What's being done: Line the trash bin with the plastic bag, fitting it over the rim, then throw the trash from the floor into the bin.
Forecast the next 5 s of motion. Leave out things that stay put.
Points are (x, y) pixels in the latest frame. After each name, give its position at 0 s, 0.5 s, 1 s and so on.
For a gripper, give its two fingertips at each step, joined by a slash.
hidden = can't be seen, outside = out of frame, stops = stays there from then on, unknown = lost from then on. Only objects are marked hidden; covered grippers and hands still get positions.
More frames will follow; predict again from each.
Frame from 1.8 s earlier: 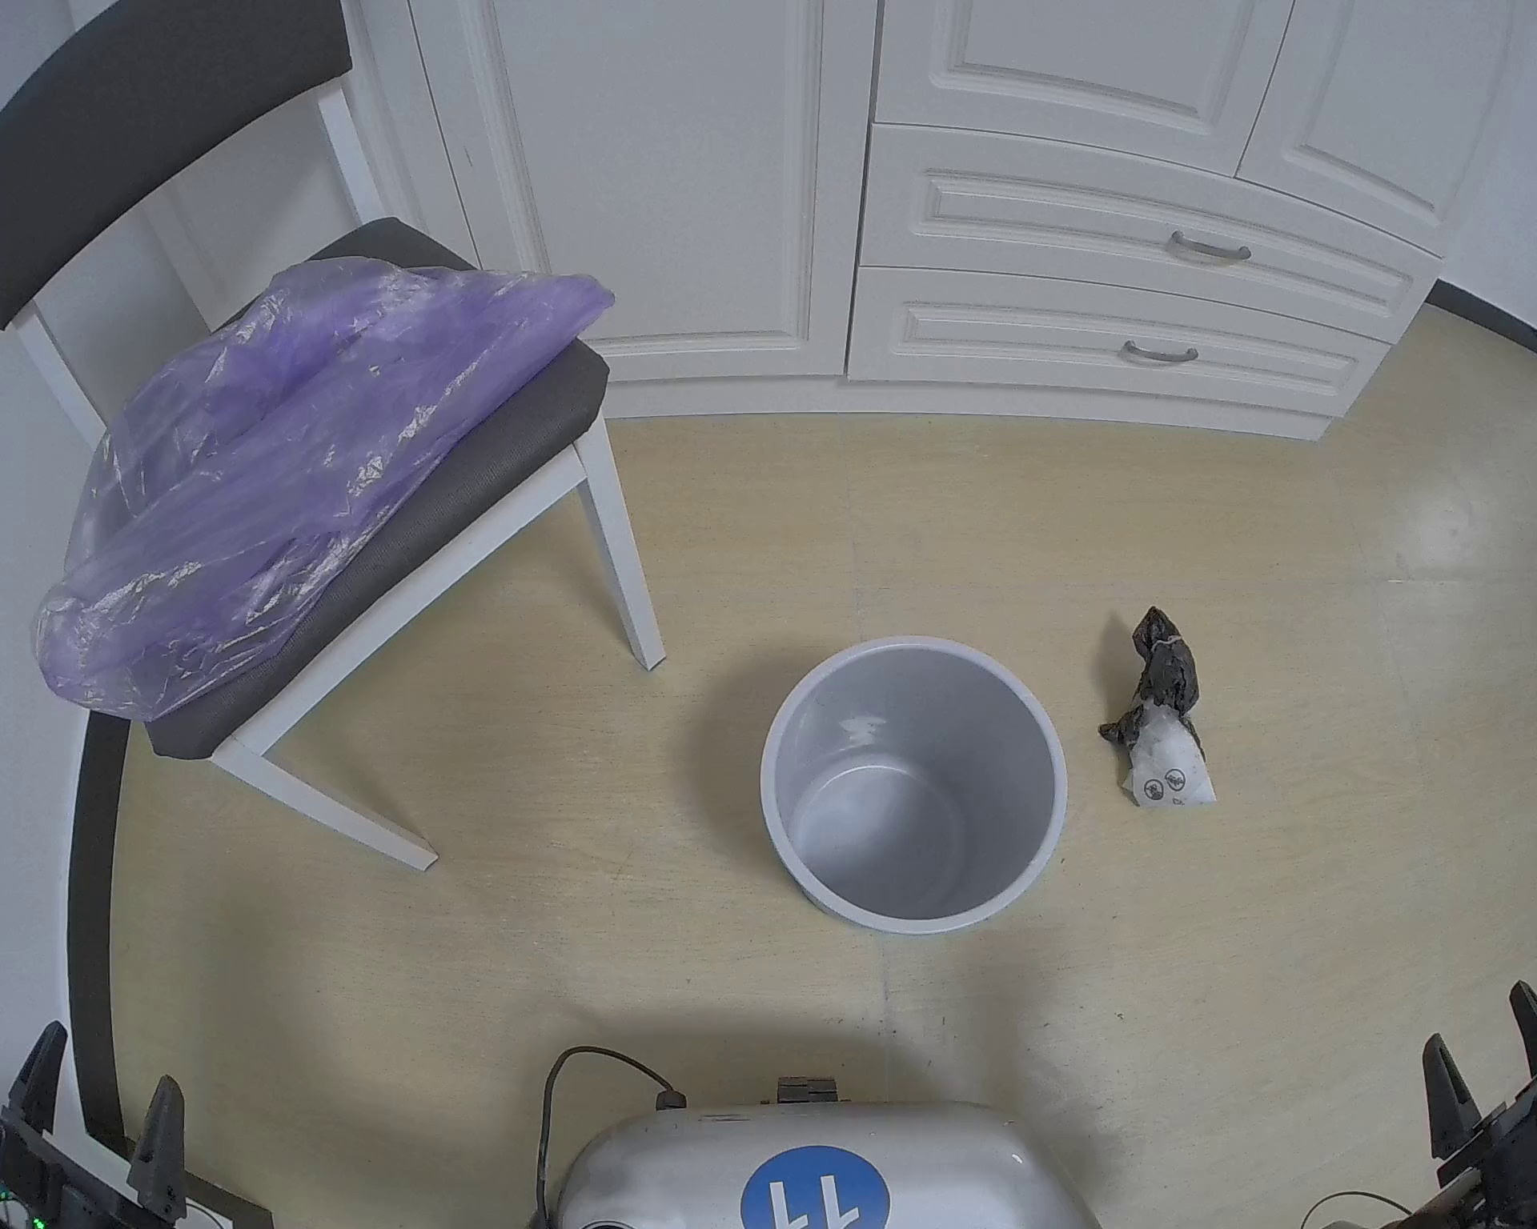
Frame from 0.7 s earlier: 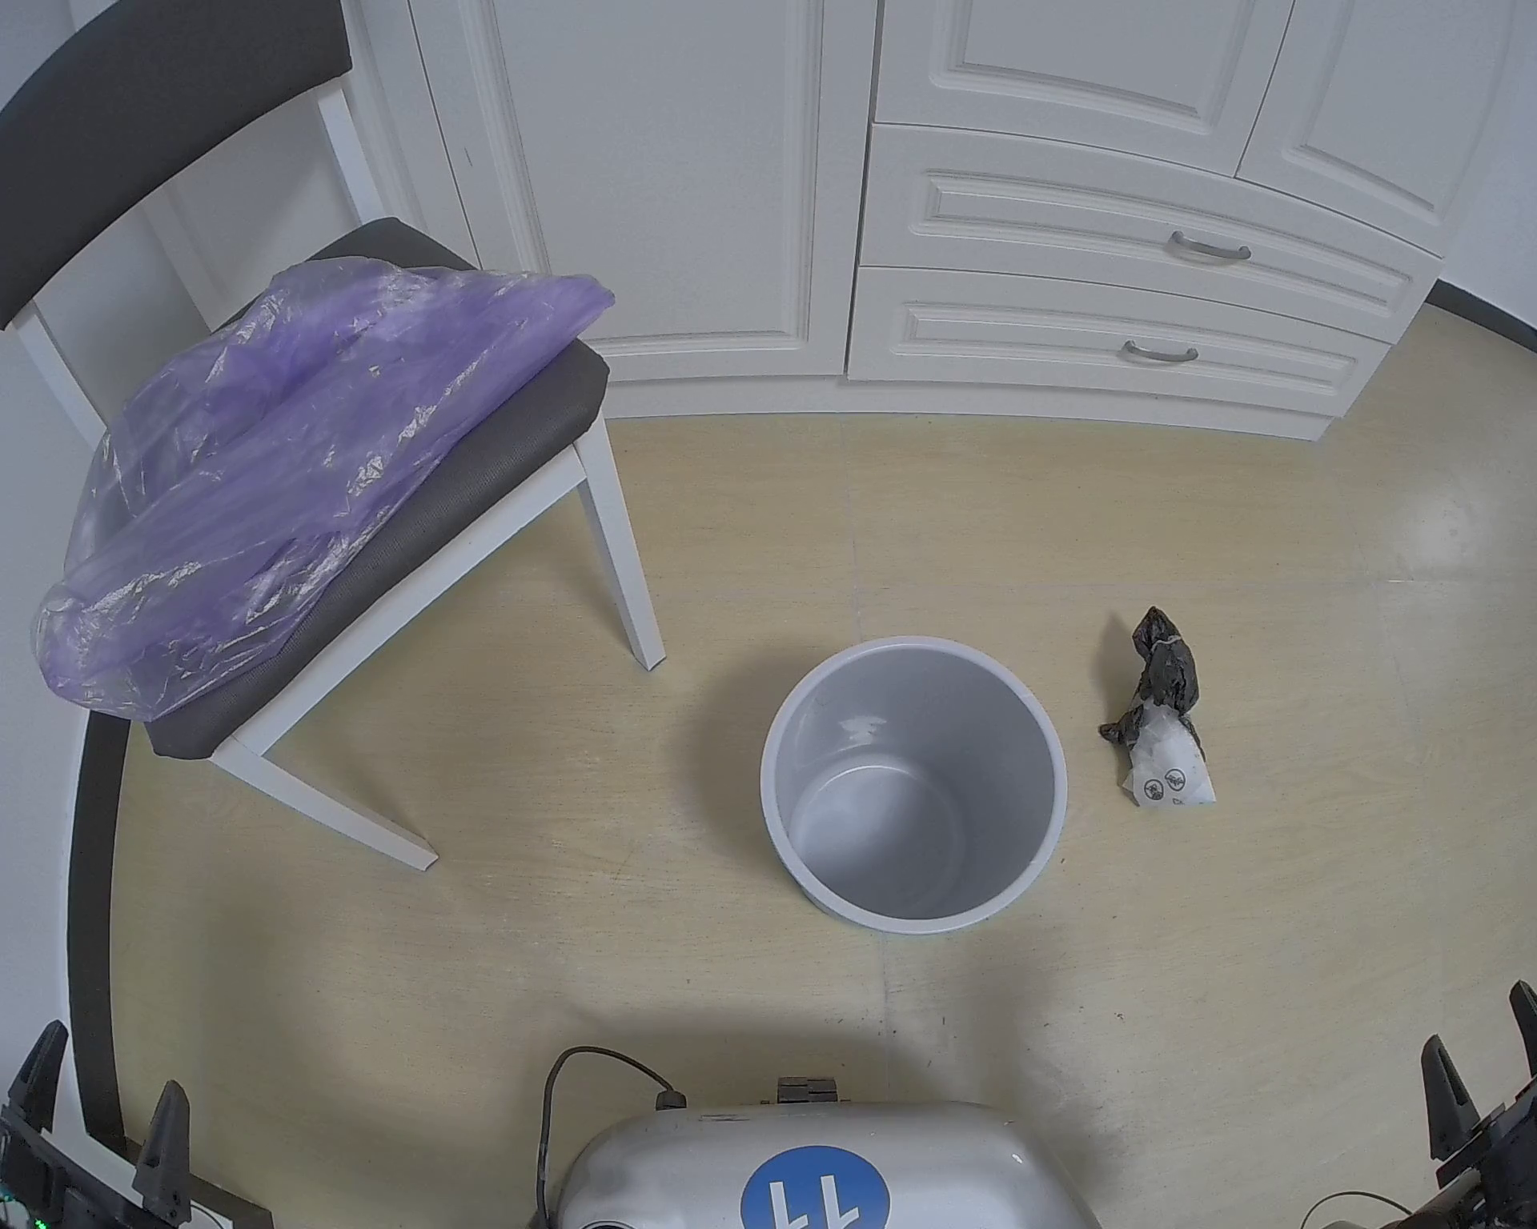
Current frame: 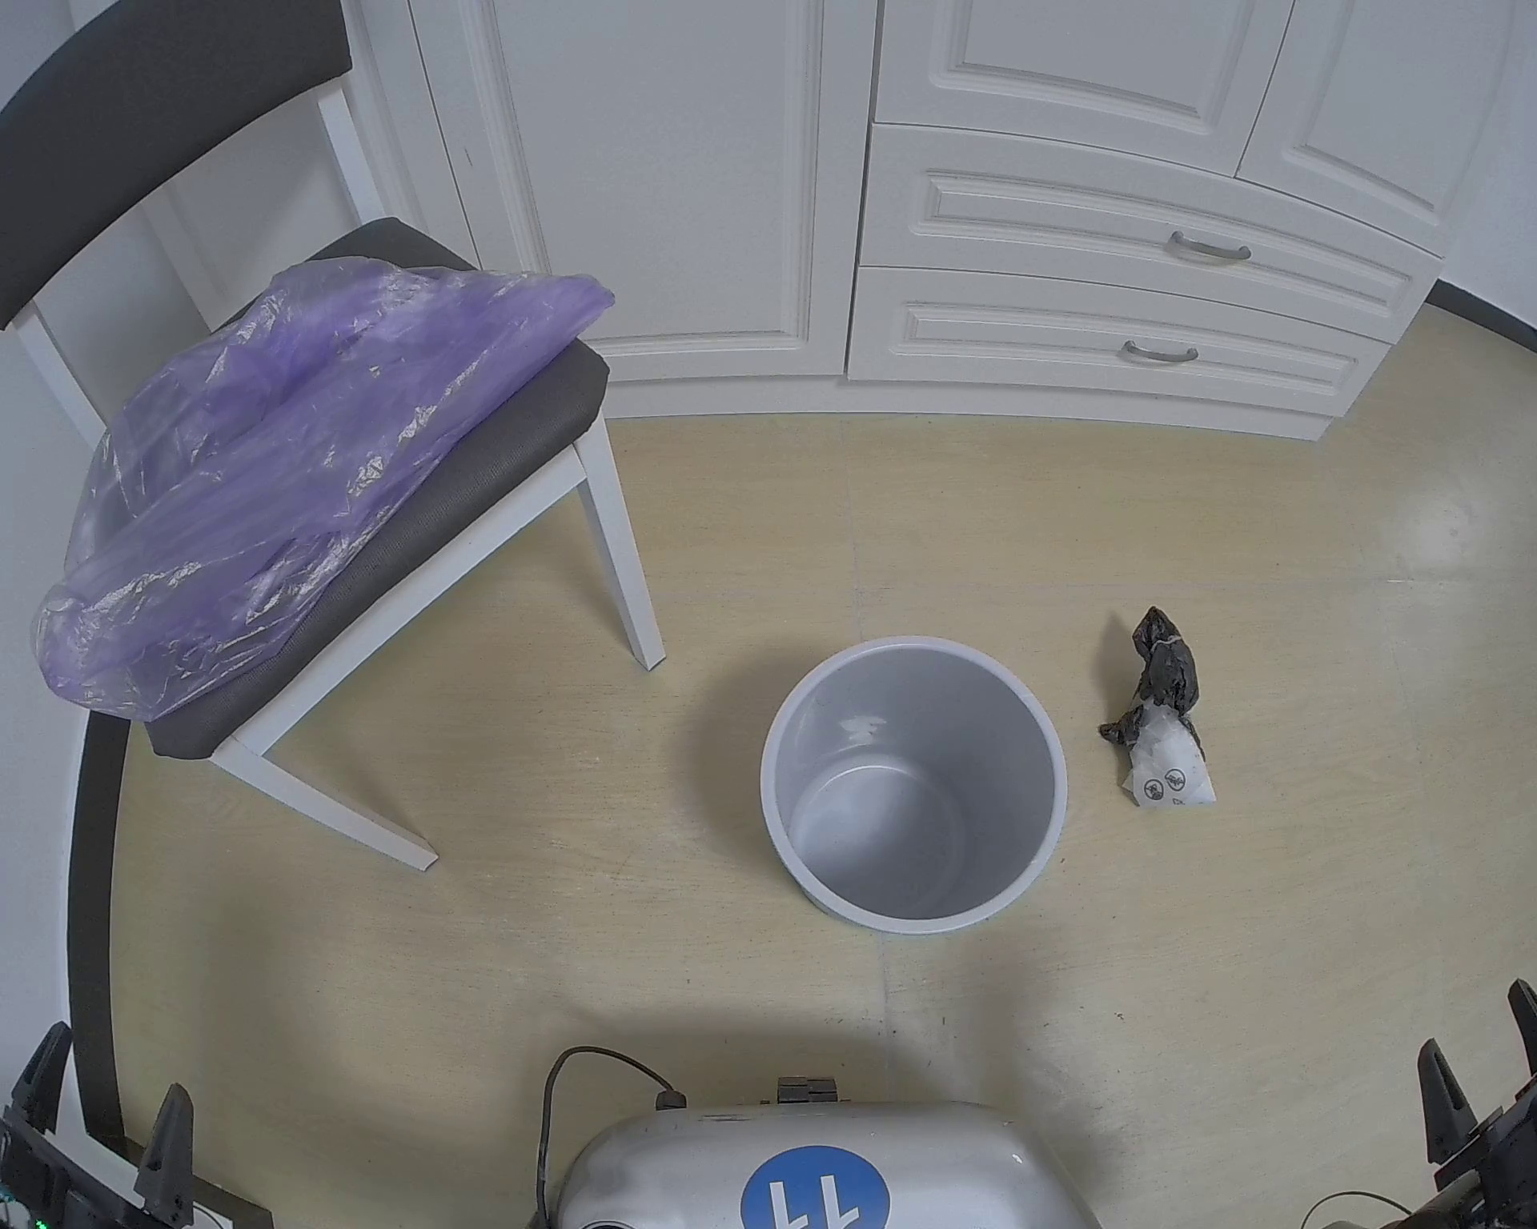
robot's left gripper: (72, 1035)/(183, 1093) (57, 1022)/(164, 1076) outside/(50, 935) outside/(100, 676) outside/(108, 628) (34, 584)/(146, 634) (8, 602)/(114, 641) (25, 636)/(130, 687) (4, 679)/(109, 730) outside/(83, 728) outside/(74, 641)
robot's right gripper: (1430, 1046)/(1514, 990) (1509, 989)/outside (1497, 937)/outside (1485, 700)/outside (1431, 658)/(1496, 677) (1415, 674)/(1483, 690) (1416, 672)/(1483, 689) (1418, 671)/(1485, 687) (1414, 677)/(1482, 692) (1403, 695)/(1474, 704) (1400, 675)/(1470, 687)

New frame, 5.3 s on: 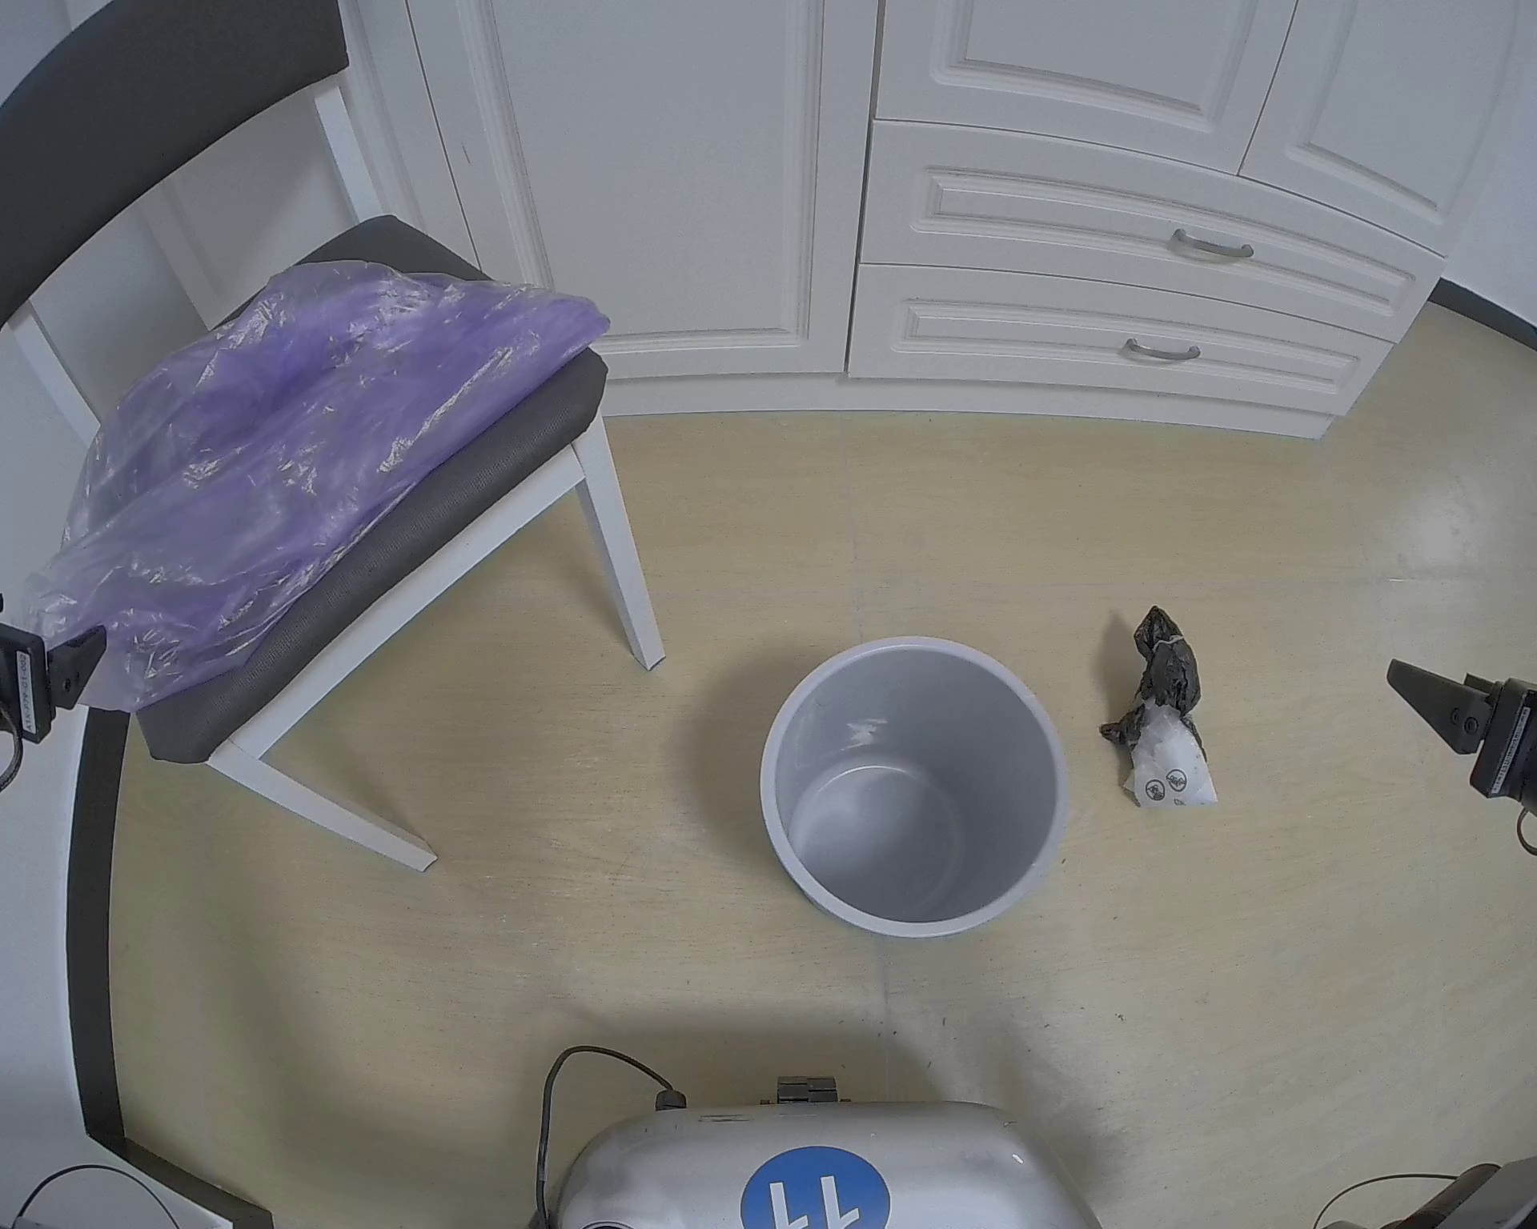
purple plastic bag: (279, 466) (279, 468) (276, 463) (276, 456) (279, 454) (341, 437) (384, 413) (437, 408) (484, 449) (523, 482) (548, 511)
robot's left gripper: (1, 611)/(99, 640) (12, 649)/(110, 682) outside/(81, 616) outside/(88, 634) (54, 619)/(59, 622) (149, 542)/(154, 543) (184, 448)/(190, 448) (343, 443)/(352, 443) (446, 505)/(455, 507) (485, 523)/(495, 525) (490, 526)/(502, 530)
robot's right gripper: (1396, 671)/(1467, 685) (1394, 672)/(1465, 685) (1394, 672)/(1464, 685) (1398, 668)/(1468, 681) (1397, 671)/(1467, 683) (1364, 680)/(1438, 680) (1290, 731)/(1381, 711) (1268, 747)/(1367, 722) (1268, 746)/(1367, 721) (1268, 749)/(1367, 724) (1263, 764)/(1364, 733)

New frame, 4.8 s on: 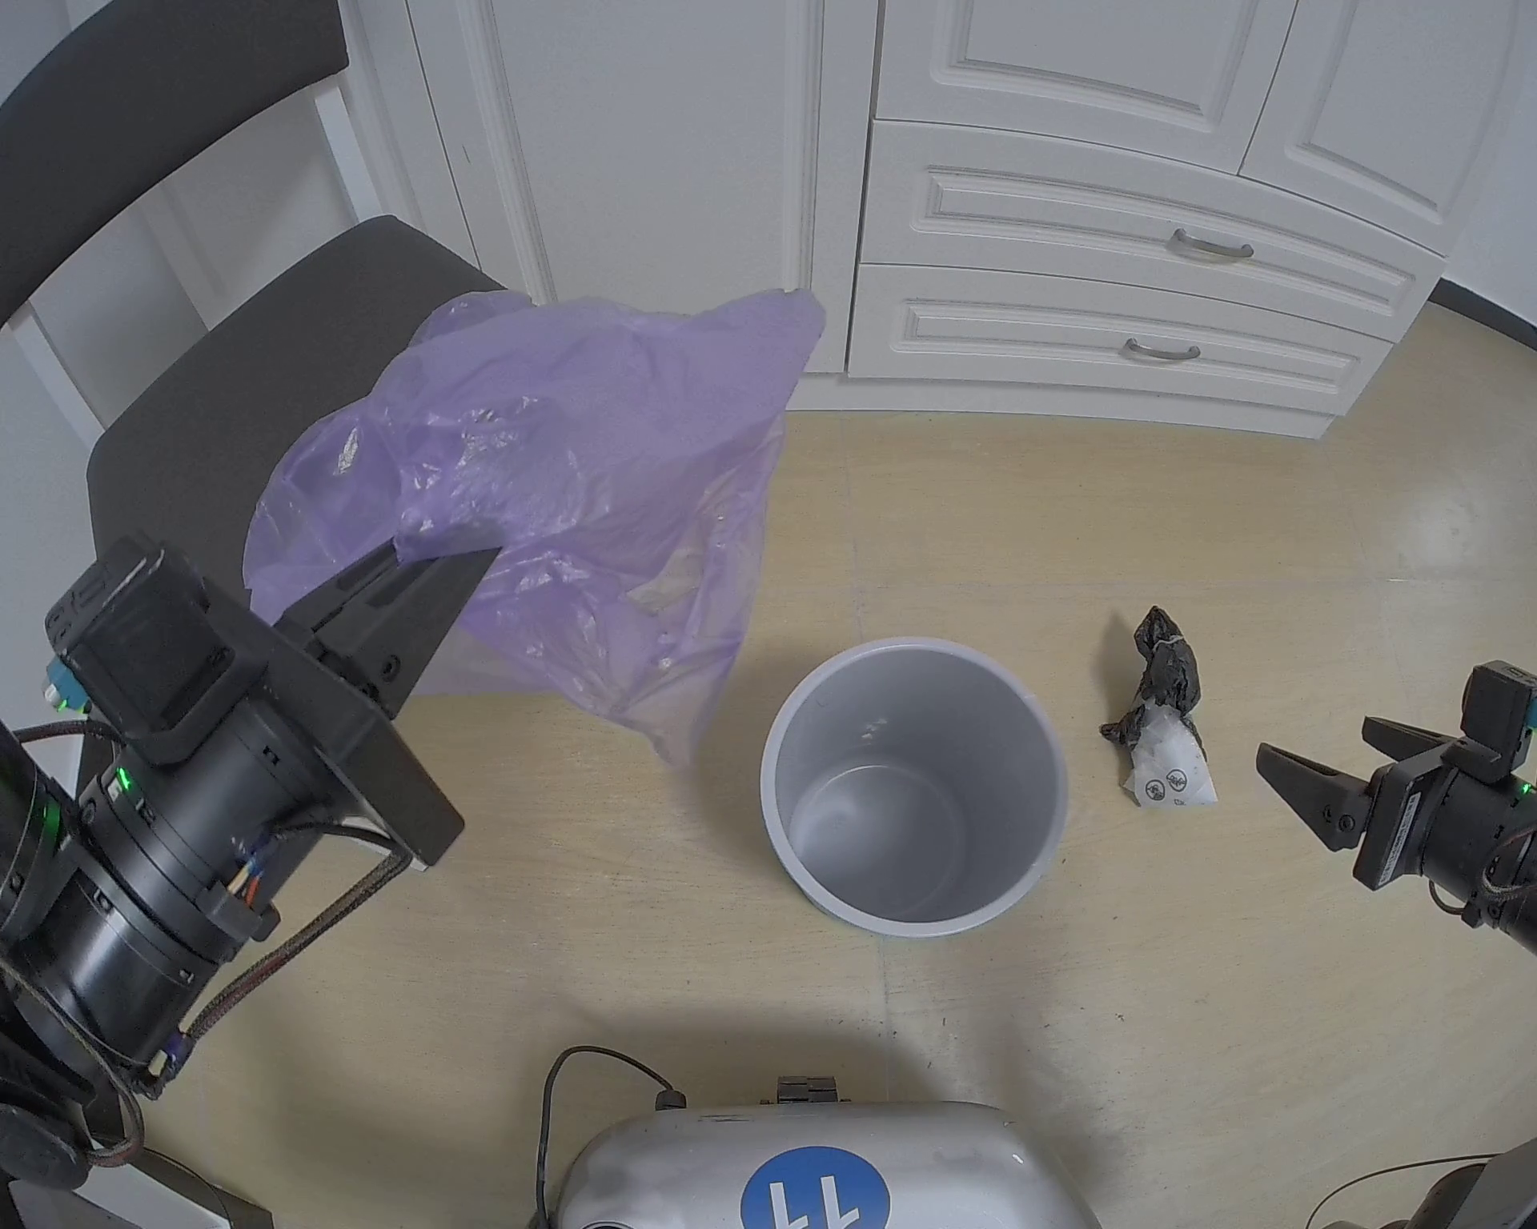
purple plastic bag: (543, 499) (557, 528) (634, 643) (689, 904) (663, 982) (597, 950) (552, 937) (507, 925) (488, 932) (504, 937) (516, 943)
robot's left gripper: (491, 523)/(501, 527) (492, 529)/(503, 534) (508, 607)/(517, 618) (397, 797)/(398, 819) (379, 757)/(378, 777) (288, 604)/(281, 620) (286, 692)/(279, 712) (16, 526)/outside (49, 626)/(25, 646) (77, 644)/(51, 666) (114, 736)/(87, 766)
robot's right gripper: (1266, 755)/(1366, 728) (1259, 774)/(1360, 741) (1227, 792)/(1328, 760) (1196, 798)/(1298, 763) (1155, 894)/(1250, 833) (1094, 990)/(1192, 910) (1128, 891)/(1219, 839) (1100, 866)/(1195, 840) (1087, 884)/(1182, 856) (1020, 979)/(1120, 933) (956, 947)/(1055, 910)

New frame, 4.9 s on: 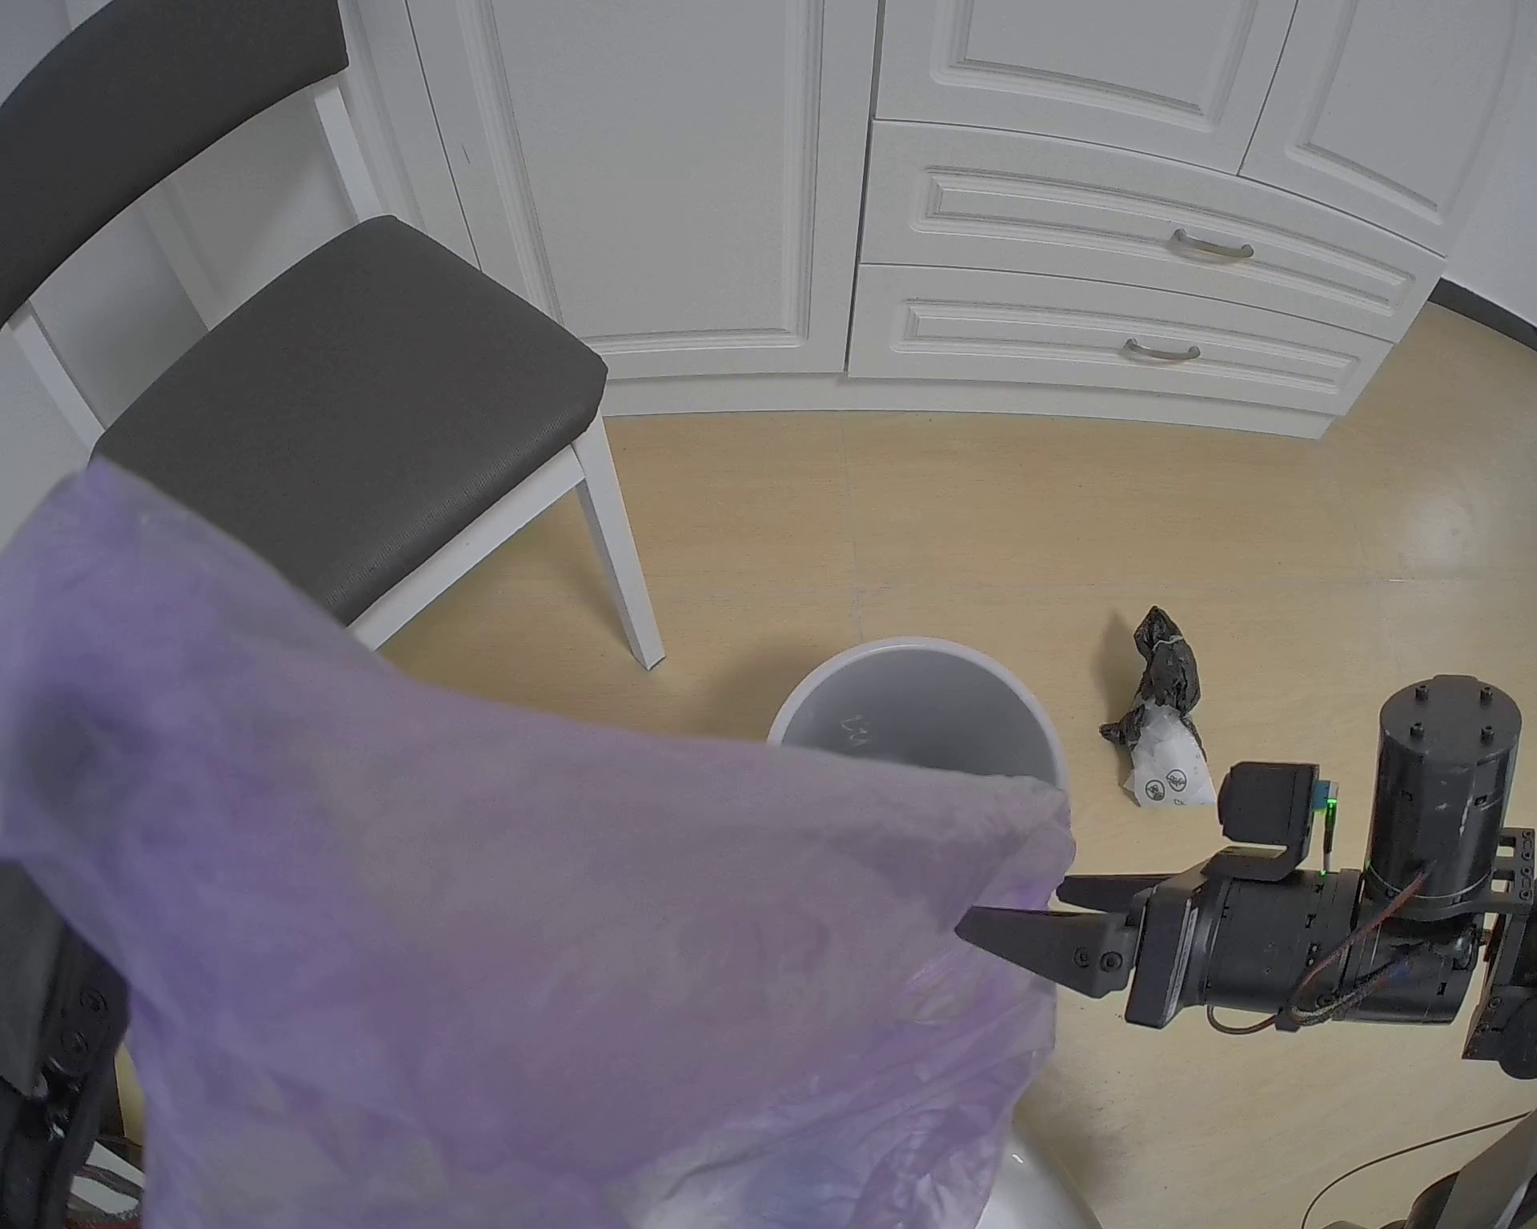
purple plastic bag: (524, 941) (485, 951) (485, 944) (500, 930) (599, 888) (877, 842) (983, 832) (970, 869) (965, 878) (958, 848) (956, 821)
robot's left gripper: (123, 740)/(96, 770) outside outside outside (114, 710)/(85, 739) (629, 827)/(633, 842) (669, 796)/(679, 801) (680, 762)/(690, 766) (675, 772)/(685, 776) (624, 757)/(633, 761) (558, 738)/(567, 742)
robot's right gripper: (963, 922)/(1062, 889) (924, 1042)/(1026, 984) (903, 1001)/(1005, 946) (912, 980)/(992, 939) (1035, 863)/(1040, 861) (1229, 686)/(1233, 686) (1275, 679)/(1280, 679) (1198, 789)/(1204, 787) (1235, 825)/(1242, 821) (1280, 806)/(1286, 803) (1308, 804)/(1314, 800)

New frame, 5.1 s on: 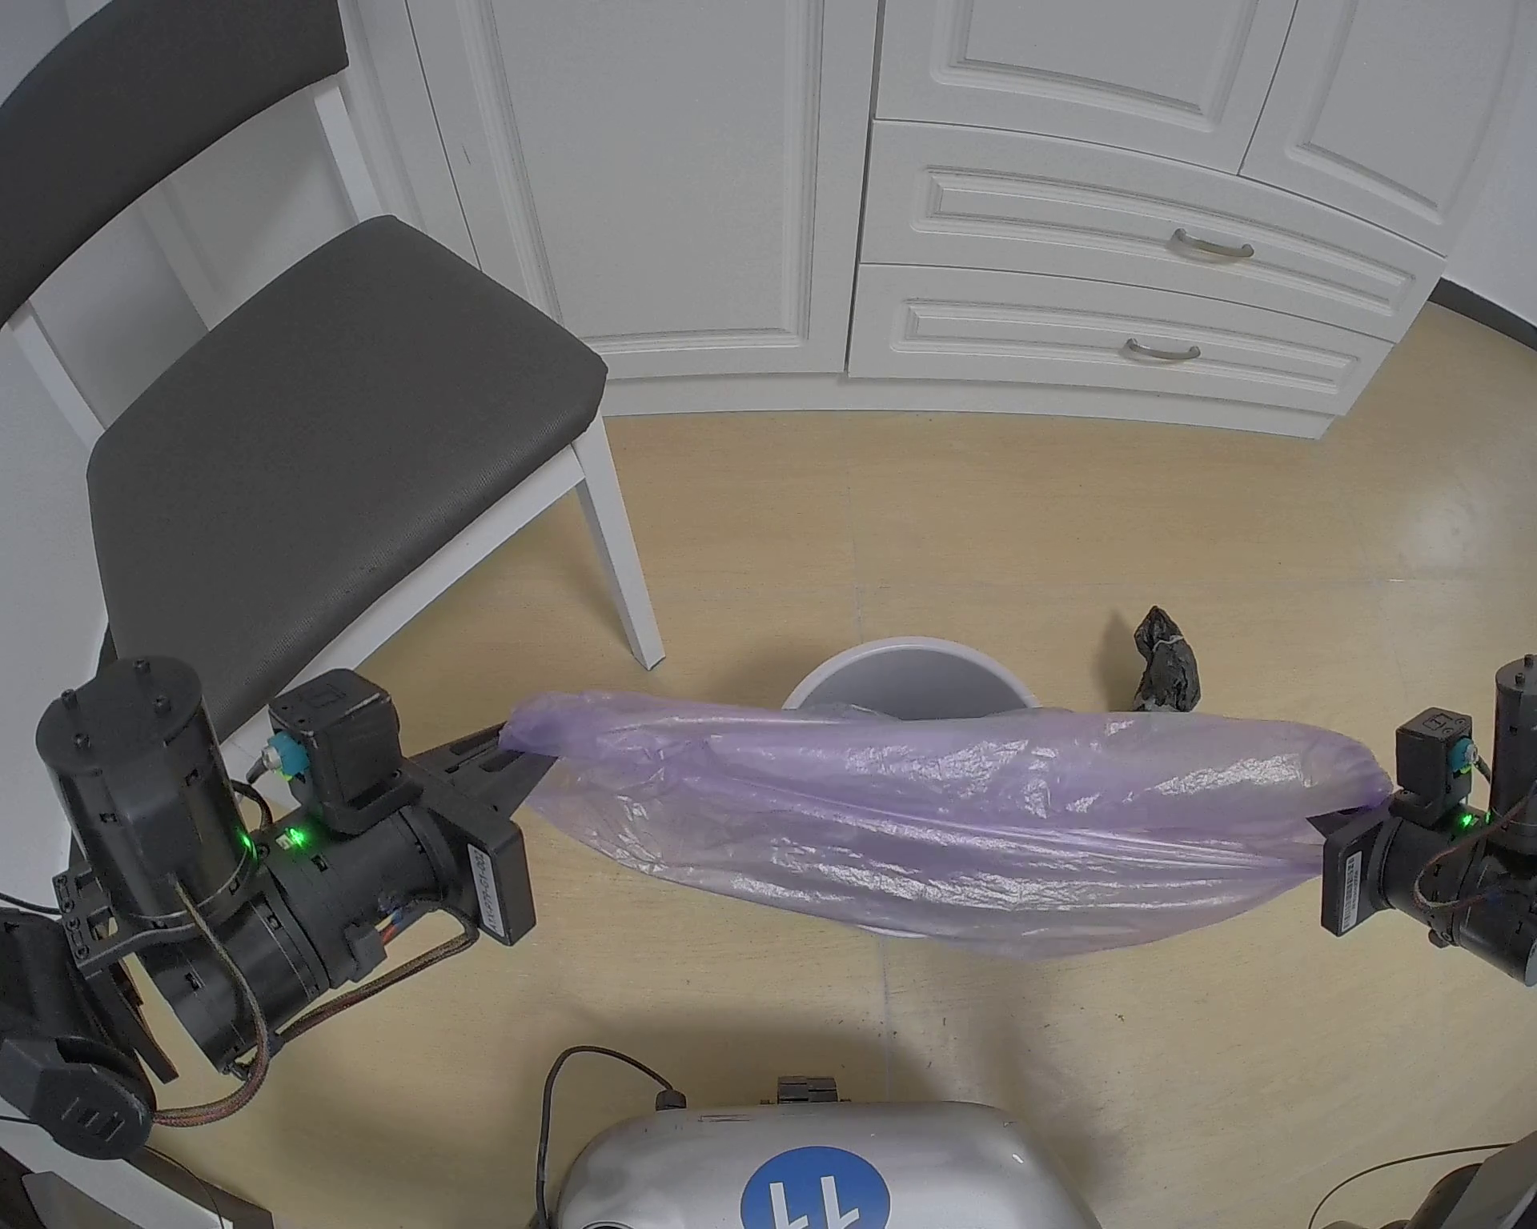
purple plastic bag: (956, 816) (980, 840) (998, 845) (1000, 836) (980, 845) (973, 811) (990, 806) (948, 812) (907, 817) (878, 821) (895, 821)
robot's left gripper: (551, 734)/(560, 739) (602, 782)/(611, 788) (717, 740)/(726, 746) (792, 773)/(801, 780) (828, 743)/(838, 749) (909, 741)/(918, 746) (965, 707)/(973, 707) (947, 721)/(954, 720) (811, 774)/(817, 773) (753, 718)/(760, 716) (773, 739)/(778, 737)
robot's right gripper: (1312, 803)/(1318, 800) (1300, 819)/(1306, 815) (1275, 790)/(1281, 786) (1198, 762)/(1204, 759) (1152, 762)/(1158, 759) (1077, 723)/(1084, 722) (1080, 724)/(1087, 723) (1114, 697)/(1121, 696) (979, 767)/(986, 767) (936, 752)/(942, 754) (979, 739)/(984, 742)

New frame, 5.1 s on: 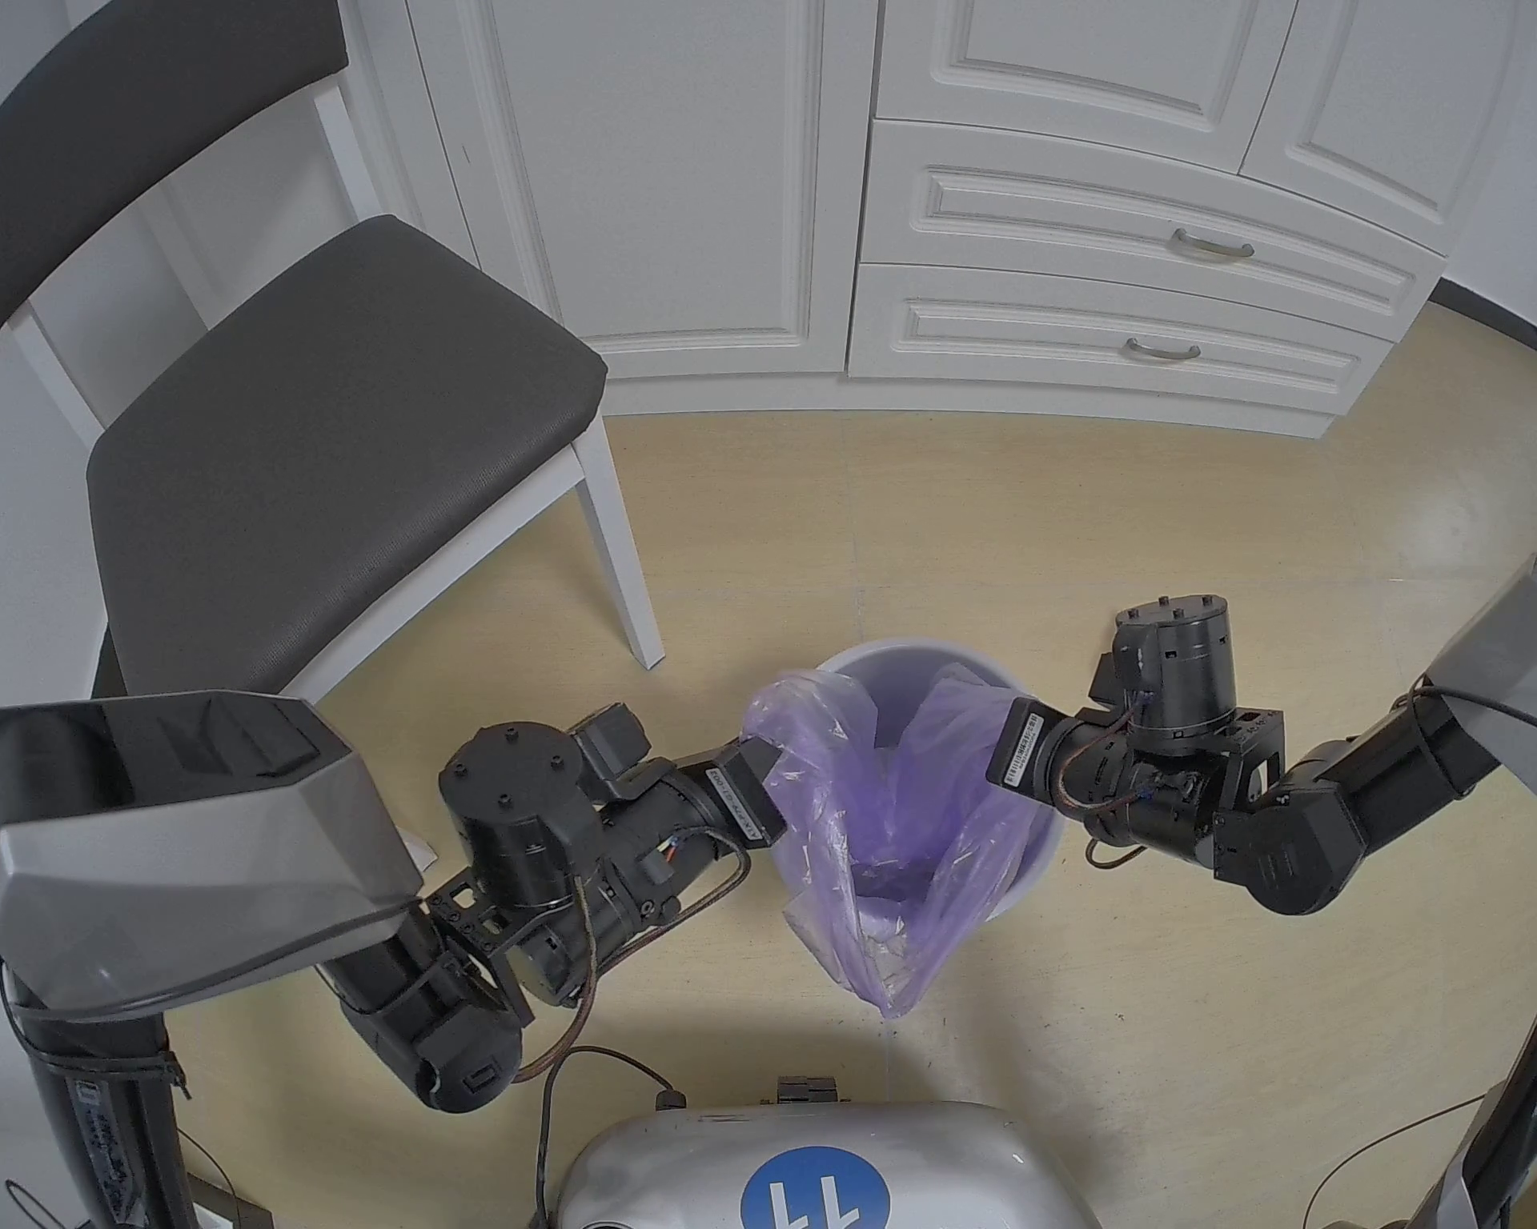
purple plastic bag: (898, 821) (912, 810) (921, 805) (919, 817) (927, 824) (925, 838) (923, 853) (921, 866) (917, 872) (917, 865) (922, 861)
robot's left gripper: (783, 732)/(788, 731) (852, 703)/(857, 702) (792, 701)/(797, 700) (780, 710)/(786, 710) (735, 725)/(742, 727) (687, 719)/(694, 721) (655, 749)/(661, 751) (675, 832)/(681, 836) (694, 835)/(700, 838) (693, 817)/(699, 819) (703, 774)/(710, 775)
robot's right gripper: (992, 744)/(997, 747) (1049, 740)/(1054, 741) (1041, 727)/(1046, 729) (1047, 757)/(1053, 758) (1091, 753)/(1097, 751) (1144, 790)/(1150, 788) (1161, 809)/(1167, 806) (1161, 851)/(1167, 847) (1138, 866)/(1143, 863) (1138, 894)/(1143, 891) (1135, 886)/(1148, 878)

